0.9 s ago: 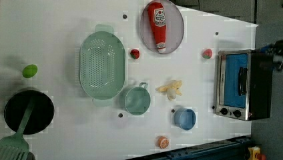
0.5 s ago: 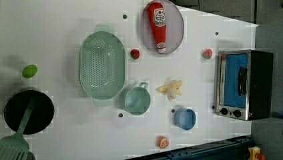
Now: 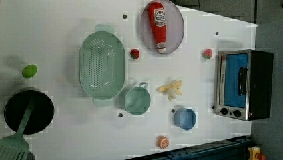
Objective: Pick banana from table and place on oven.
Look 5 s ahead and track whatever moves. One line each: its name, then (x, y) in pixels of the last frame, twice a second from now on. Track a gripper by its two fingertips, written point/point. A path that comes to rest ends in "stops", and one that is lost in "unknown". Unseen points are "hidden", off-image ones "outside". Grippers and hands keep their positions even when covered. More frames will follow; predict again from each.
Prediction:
peeled plush banana: (171, 89) (171, 89) (171, 89) (171, 89) (171, 89) (171, 88) (178, 85) (213, 79) (242, 76) (260, 77) (277, 79)
black robot gripper: outside (218, 89)/(230, 104) (197, 82)/(210, 95) (176, 80)/(189, 92) (168, 88)/(180, 99) (168, 88)/(177, 95) (176, 86)/(183, 90) (211, 79)/(219, 85) (240, 75)/(249, 82) (258, 76)/(267, 82) (275, 78)/(282, 84)

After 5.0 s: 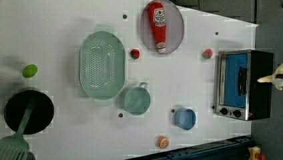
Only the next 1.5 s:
peeled plush banana: (277, 78) (279, 91) (267, 93) (267, 91)
black robot gripper: (275, 76)/(282, 83) (277, 89)/(282, 95) (274, 86)/(282, 97) (275, 80)/(282, 93)

